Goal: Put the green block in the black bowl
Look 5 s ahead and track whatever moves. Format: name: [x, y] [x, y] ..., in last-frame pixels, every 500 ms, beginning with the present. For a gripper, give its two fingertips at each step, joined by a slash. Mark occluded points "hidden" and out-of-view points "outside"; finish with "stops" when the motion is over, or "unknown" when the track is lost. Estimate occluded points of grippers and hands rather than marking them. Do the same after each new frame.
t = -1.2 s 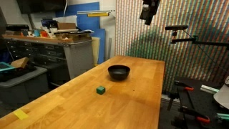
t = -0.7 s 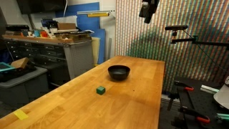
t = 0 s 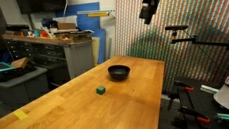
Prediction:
gripper: [146, 24]/[142, 19] [139, 32]/[133, 29] [123, 42]/[113, 43] [113, 53]/[102, 57] [107, 60]/[97, 65] [106, 67]/[97, 73] [105, 73]/[97, 80] [105, 78]/[96, 85] [105, 81]/[97, 88] [104, 84]/[96, 91] [102, 88]/[98, 91]

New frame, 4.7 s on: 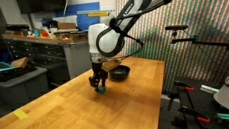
green block: [101, 90] [101, 90] [101, 90] [99, 82] [99, 70] [106, 61] [115, 59] [118, 64] [119, 67] [119, 70] [119, 73]
gripper: [103, 86]/[97, 91] [102, 88]/[98, 91] [102, 87]/[98, 91] [100, 79]/[95, 82] [100, 68]/[95, 70] [108, 60]/[103, 61] [116, 58]/[112, 60] [120, 63]/[116, 64] [121, 66]/[117, 68] [122, 69]/[116, 70] [122, 66]/[113, 68]

